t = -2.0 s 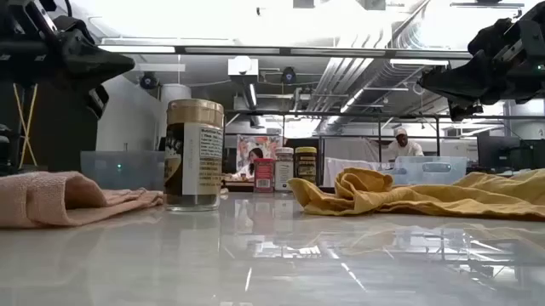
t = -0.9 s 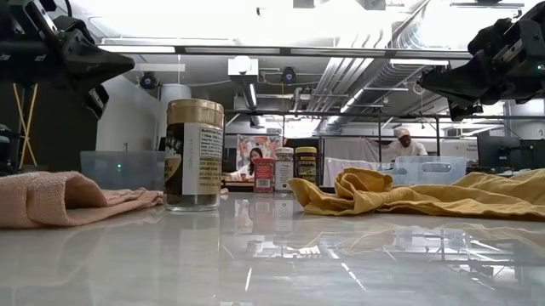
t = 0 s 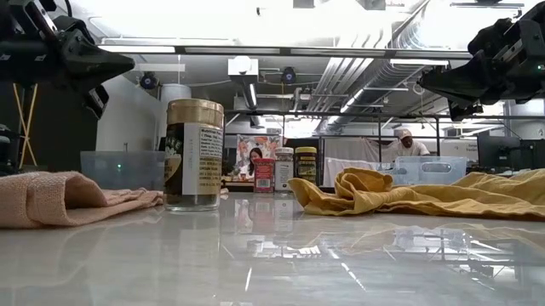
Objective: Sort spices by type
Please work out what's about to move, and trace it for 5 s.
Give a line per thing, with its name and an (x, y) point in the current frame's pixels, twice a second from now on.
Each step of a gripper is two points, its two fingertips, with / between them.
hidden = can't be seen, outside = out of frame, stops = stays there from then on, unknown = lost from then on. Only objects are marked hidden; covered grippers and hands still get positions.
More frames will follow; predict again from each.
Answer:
robot's right gripper: (421, 87)/(421, 87) (421, 87)/(421, 87) (421, 87)/(421, 87) (422, 74)/(422, 74) outside outside outside outside/(523, 39) outside/(526, 34) outside/(522, 36) outside

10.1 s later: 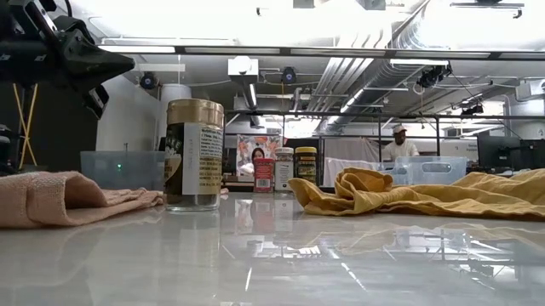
yellow-lidded spice jar: (306, 169) (306, 169) (306, 169) (306, 169) (306, 169) (306, 169) (306, 169) (319, 169) (325, 169) (330, 161) hidden
robot's right gripper: outside outside outside (338, 3)/(365, 35) (307, 84)/(331, 100) (299, 131)/(322, 141) (297, 144)/(320, 153) (307, 155)/(332, 161) (314, 159)/(339, 162) (318, 158)/(334, 159) (358, 66)/(372, 74)

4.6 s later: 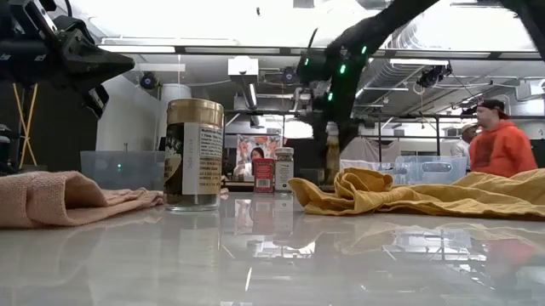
robot's right gripper: (319, 148)/(335, 148) (381, 45)/(395, 58) outside outside outside outside outside outside outside outside outside

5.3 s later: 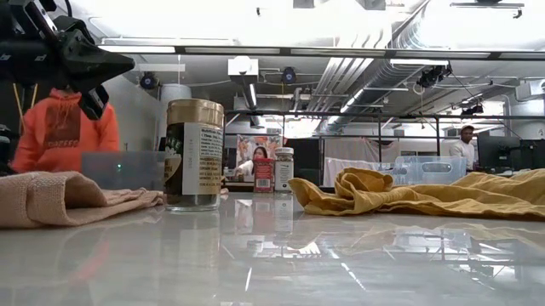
gold-lidded spice jar with dark and gold label: (193, 155) (193, 155) (193, 155) (193, 155) (193, 155) (193, 155) (193, 155) (193, 155) (201, 116) (178, 97) (141, 122)
robot's left gripper: (132, 64)/(132, 64) (134, 36)/(134, 36) outside (186, 23)/outside (198, 100)/(183, 83) (217, 89)/(197, 58) (211, 96)/(192, 61) (214, 130)/(191, 121) (210, 137)/(197, 132) (162, 88)/(175, 90) (130, 126)/(145, 128)

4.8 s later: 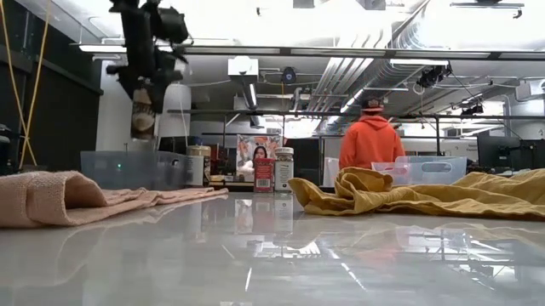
gold-lidded spice jar with dark and gold label: (144, 114) (136, 134) (128, 155) (123, 164) stops
gold-lidded spice jar with white label: (198, 168) (198, 168) (198, 168) (198, 168) (198, 168) (198, 168) (198, 168) (198, 168) (198, 168) (198, 163) (197, 138)
robot's left gripper: (142, 109)/(157, 112) (127, 132)/(144, 134) (124, 142)/(145, 147) (121, 154)/(142, 160) (120, 151)/(143, 159) (127, 141)/(154, 149) (158, 121)/(184, 123) (193, 131)/(219, 125) (188, 151)/(214, 150) (189, 159)/(215, 158) (194, 158)/(211, 158)
robot's right gripper: outside outside outside/(338, 15) outside/(339, 18) outside/(340, 18) outside/(340, 18) outside/(340, 18) outside/(340, 19) outside/(341, 19) outside/(343, 21) outside/(345, 23)

